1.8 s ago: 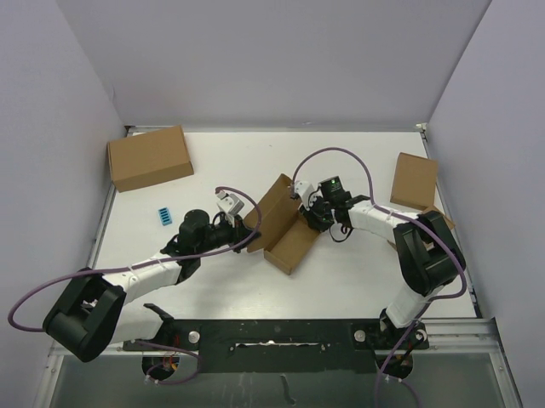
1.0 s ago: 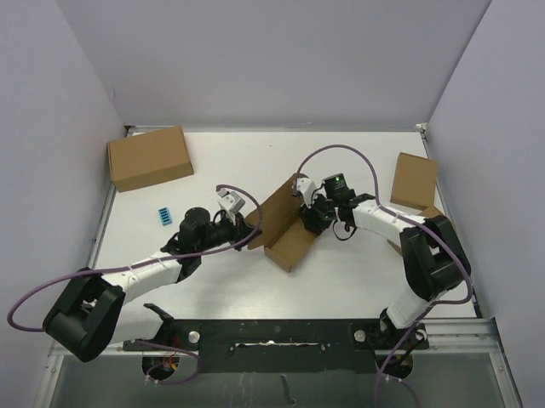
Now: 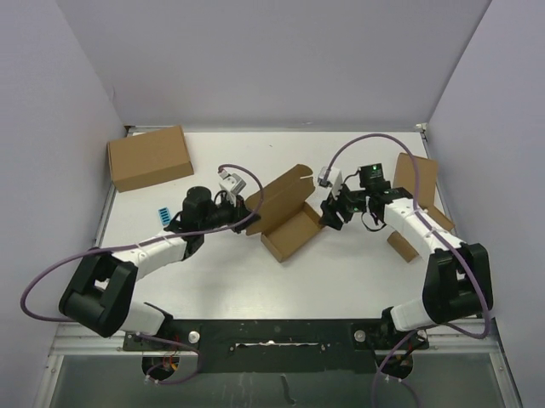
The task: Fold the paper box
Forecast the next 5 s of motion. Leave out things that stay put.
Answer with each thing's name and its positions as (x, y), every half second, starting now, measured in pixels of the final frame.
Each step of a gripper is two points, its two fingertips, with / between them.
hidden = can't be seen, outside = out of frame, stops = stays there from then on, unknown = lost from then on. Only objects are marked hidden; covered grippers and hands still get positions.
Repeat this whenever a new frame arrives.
foldable brown cardboard box: (286, 213) (285, 212) (282, 212) (280, 213) (273, 210) (268, 207) (268, 207) (268, 207) (268, 207) (269, 207) (274, 211)
small blue block: (164, 216) (164, 216) (164, 216) (164, 216) (164, 216) (164, 216) (164, 218) (178, 215) (237, 205) (267, 206) (286, 217)
robot's left gripper: (259, 215)/(260, 216) (251, 200)/(257, 203) (206, 196)/(219, 197) (167, 209)/(183, 200) (152, 215)/(171, 209) (153, 219)/(171, 213) (158, 220)/(167, 217) (172, 217)/(179, 215) (234, 206)/(240, 205) (269, 207)/(274, 207) (285, 220)/(291, 221)
robot's right gripper: (320, 221)/(327, 207) (328, 214)/(336, 199) (325, 212)/(332, 198) (324, 212)/(332, 198) (326, 212)/(333, 198) stops

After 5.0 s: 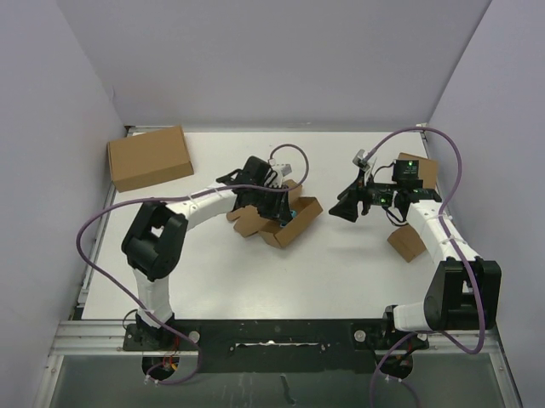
foldable brown cardboard box: (275, 212) (282, 218) (285, 218) (288, 218) (286, 219) (282, 220) (281, 220) (282, 219) (282, 219) (283, 223) (283, 225)
small blue block: (288, 218) (295, 234) (289, 237) (289, 236) (287, 236) (284, 238) hidden hidden hidden (280, 238) (280, 240)
robot's left gripper: (286, 221)/(292, 222) (292, 235)/(299, 237) (290, 232)/(302, 236) (269, 221)/(283, 225) (224, 250)/(248, 249) (230, 248)/(246, 242) (230, 231)/(244, 226) (226, 230)/(240, 225) (224, 238)/(238, 230) (225, 238)/(239, 227) (234, 231)/(246, 221)
robot's right gripper: (330, 211)/(338, 197) (330, 210)/(338, 197) (330, 211)/(337, 201) (324, 208)/(331, 200) (320, 211)/(325, 205) (320, 224)/(324, 219) (319, 233)/(323, 226) (322, 227)/(326, 219) (306, 210)/(306, 209) (308, 231)/(308, 230) (310, 239)/(310, 237)

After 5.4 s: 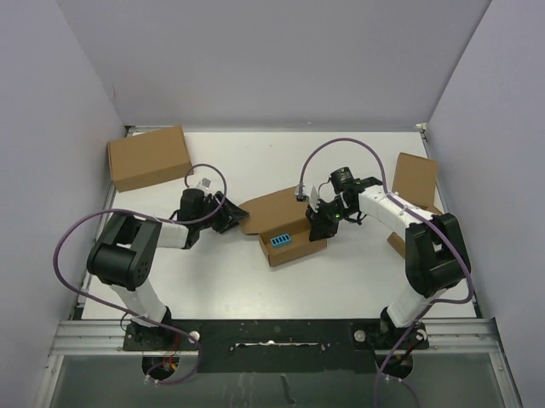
foldable brown cardboard box: (284, 226) (284, 227) (286, 228) (287, 231) (285, 233) (286, 232) (288, 227) (289, 223) (287, 208) (285, 190) (286, 194)
small blue block: (280, 241) (280, 245) (275, 246) (275, 248) (273, 249) (275, 248) (279, 244) (279, 239) (278, 231) (279, 221) (280, 222)
robot's left gripper: (241, 220)/(247, 214) (248, 215)/(248, 214) (249, 209)/(250, 209) (254, 208)/(255, 208) (253, 209)/(254, 209) (252, 209)/(253, 209) (248, 210)/(253, 213) (250, 211)/(252, 212) (252, 201)/(253, 201) (255, 185)/(256, 185) (256, 186)/(257, 185)
robot's right gripper: (310, 240)/(311, 238) (310, 240)/(311, 238) (330, 212)/(335, 201) (332, 216)/(338, 206) (322, 223)/(325, 217) (322, 221)/(323, 221) (324, 209)/(325, 208) (322, 207)/(323, 206) (319, 193)/(320, 192) (313, 174)/(315, 173) (312, 180)/(313, 179)

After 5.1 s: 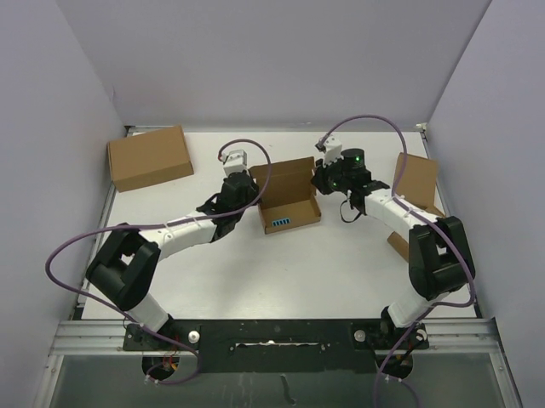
foldable brown cardboard box: (286, 195) (287, 199) (287, 204) (289, 210) (290, 214) (290, 217) (291, 219) (292, 220) (292, 222) (290, 223) (288, 225)
robot's left gripper: (256, 187)/(258, 187) (258, 191)/(260, 190) (260, 199)/(261, 199) (260, 212)/(261, 212) (260, 214)/(262, 214) (261, 215)/(263, 215) (259, 218)/(265, 219) (243, 218)/(262, 222) (245, 184)/(258, 186) (268, 198)/(275, 200) (274, 205)/(280, 207)
robot's right gripper: (312, 181)/(313, 180) (313, 187)/(314, 187) (313, 197)/(315, 196) (314, 210)/(316, 208) (314, 216)/(318, 213) (316, 221)/(320, 218) (320, 219)/(322, 218) (323, 217)/(324, 216) (323, 218)/(324, 217) (322, 218)/(324, 217) (325, 221)/(333, 215)

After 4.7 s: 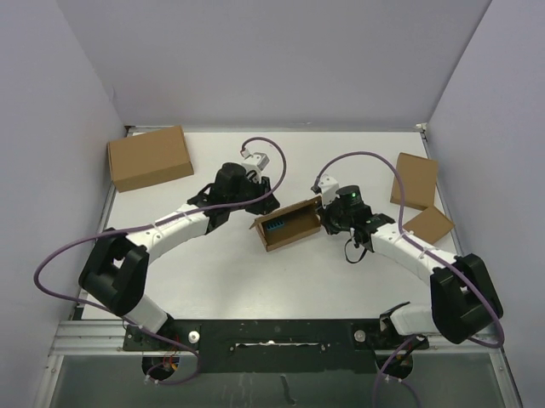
foldable brown cardboard box: (290, 224) (287, 225) (287, 225) (286, 225) (286, 226) (283, 228) (282, 229) (283, 230) (283, 234) stops
robot's left gripper: (272, 202)/(278, 204) (275, 207)/(280, 209) (275, 209)/(281, 211) (274, 213)/(279, 215) (273, 216)/(279, 217) (273, 219)/(278, 220) (272, 222)/(277, 223) (272, 225)/(276, 226) (271, 228)/(276, 229) (262, 221)/(269, 223) (230, 239)/(249, 239)
robot's right gripper: (322, 221)/(326, 218) (329, 223)/(340, 213) (335, 204)/(336, 203) (324, 214)/(325, 213) (315, 218)/(315, 217) (310, 220)/(311, 221) (322, 217)/(323, 217) (309, 212)/(310, 211) (306, 230)/(307, 229) (309, 220)/(315, 211) (306, 223)/(311, 220)

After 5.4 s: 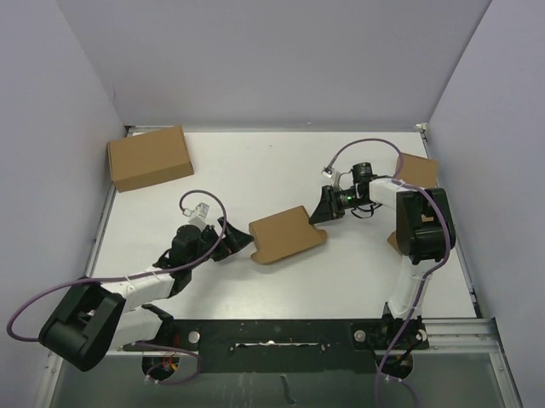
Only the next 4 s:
foldable brown cardboard box: (287, 235) (288, 234) (290, 232) (289, 230) (287, 224) (278, 219) (278, 220) (279, 217) (279, 215)
robot's left gripper: (236, 245)/(253, 237) (248, 246)/(264, 236) (258, 244)/(271, 235) (261, 237)/(268, 230) (260, 230)/(266, 220) (255, 232)/(261, 219) (259, 231)/(264, 217) (260, 229)/(264, 215) (257, 230)/(264, 203)
robot's right gripper: (310, 222)/(312, 221) (312, 221)/(313, 222) (312, 221)/(314, 221) (313, 221)/(317, 221) (319, 211)/(327, 186) (303, 236)/(301, 202) (293, 242)/(288, 212) (291, 227)/(290, 211) (290, 226)/(290, 212)

